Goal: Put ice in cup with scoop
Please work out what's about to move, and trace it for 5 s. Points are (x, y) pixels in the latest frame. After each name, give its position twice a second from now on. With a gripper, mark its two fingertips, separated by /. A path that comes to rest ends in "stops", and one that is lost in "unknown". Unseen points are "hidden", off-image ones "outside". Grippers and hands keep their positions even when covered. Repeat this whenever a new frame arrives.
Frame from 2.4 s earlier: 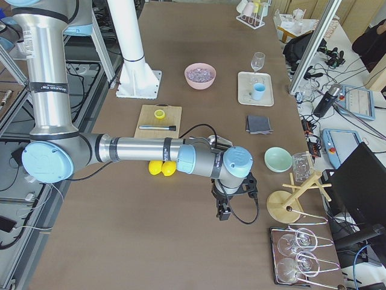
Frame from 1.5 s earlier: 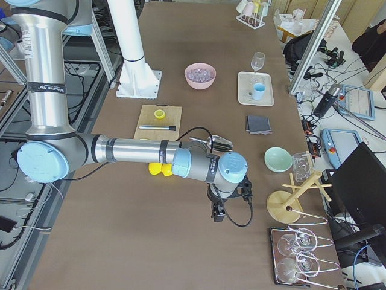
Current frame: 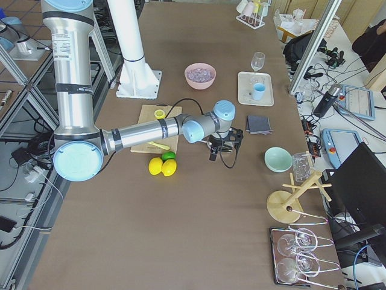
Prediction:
metal scoop: (216, 143) (216, 143) (216, 143) (216, 143) (218, 140) (221, 125) (218, 110) (207, 96) (201, 84) (205, 77) (209, 70)
robot's left gripper: outside/(215, 1) (218, 3)/(217, 7) (220, 20)/(218, 24) (221, 27)/(217, 30) (216, 37)/(210, 39) (212, 50)/(203, 49) (213, 55)/(202, 54) (211, 61)/(199, 61) (209, 67)/(197, 67) (210, 72)/(198, 72) (209, 74)/(197, 73)
robot's right gripper: (214, 138)/(210, 153) (206, 131)/(201, 144) (199, 133)/(195, 145) (197, 139)/(195, 145) (198, 136)/(197, 139) (201, 125)/(202, 129) (201, 122)/(203, 124) (198, 109)/(201, 110) (196, 99)/(200, 99) (204, 91)/(208, 91) (212, 82)/(216, 82)

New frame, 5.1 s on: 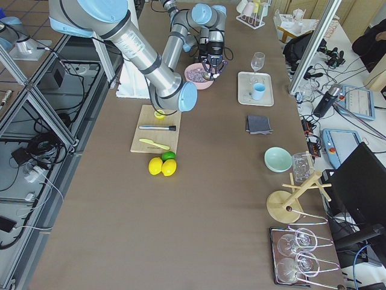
metal scoop: (210, 68) (206, 71) (201, 74) (201, 74) (201, 74) stops
robot's right gripper: (211, 81)/(214, 82) (203, 82)/(206, 83) (201, 83)/(205, 83) (200, 81)/(204, 82) (199, 81)/(203, 82) (198, 81)/(202, 81) (197, 81)/(201, 81) (197, 81)/(200, 82) (196, 82)/(200, 82) (194, 85)/(198, 85) (192, 86)/(196, 87)

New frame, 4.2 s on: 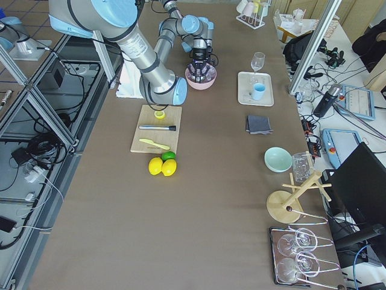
metal scoop: (200, 74) (199, 74) (198, 75) (198, 75) (197, 75) (201, 73) (205, 69) (215, 71) (227, 76) (237, 79) (245, 80)
robot's left gripper: (209, 76)/(197, 74) (209, 76)/(197, 75) (209, 76)/(197, 75) (209, 76)/(197, 75) (209, 76)/(197, 75) (209, 75)/(197, 74) (209, 74)/(197, 73) (210, 68)/(198, 67) (215, 56)/(203, 57) (225, 42)/(214, 45) (229, 31)/(220, 35)
robot's right gripper: (195, 83)/(199, 84) (193, 85)/(197, 86) (191, 87)/(194, 87) (189, 90)/(193, 90) (189, 91)/(193, 91) (193, 87)/(195, 87) (196, 82)/(198, 83) (206, 80)/(208, 82) (212, 87)/(214, 89) (220, 85)/(222, 87) (230, 84)/(232, 87)

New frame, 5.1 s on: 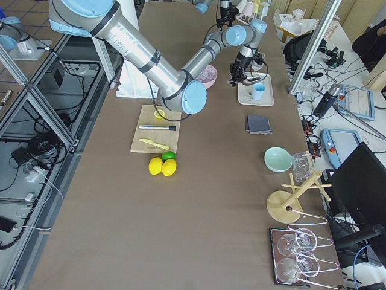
metal scoop: (248, 81) (246, 80) (245, 79) (243, 78) (244, 78) (243, 85) (242, 94) (240, 102) (234, 114) (228, 127) (223, 140)
robot's left gripper: (229, 27)/(221, 32) (224, 15)/(218, 20) (217, 5)/(214, 10) outside/(212, 3) stops
robot's right gripper: (232, 84)/(233, 86) (228, 79)/(229, 82) (225, 77)/(227, 79) (227, 77)/(229, 79) (228, 77)/(230, 79) (230, 77)/(232, 79) (231, 86)/(233, 89) (222, 101)/(223, 104) (211, 116)/(212, 119) (204, 133)/(204, 136) (202, 141)/(202, 144)

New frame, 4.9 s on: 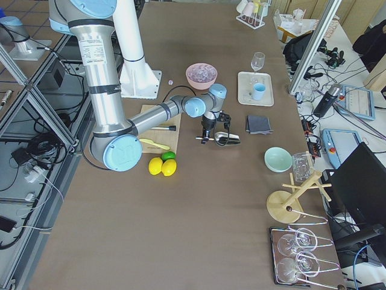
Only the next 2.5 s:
robot's right gripper: (203, 140)/(203, 143) (202, 141)/(202, 145) (206, 135)/(205, 147) (217, 135)/(218, 148) (217, 157)/(220, 176) (210, 173)/(213, 194)

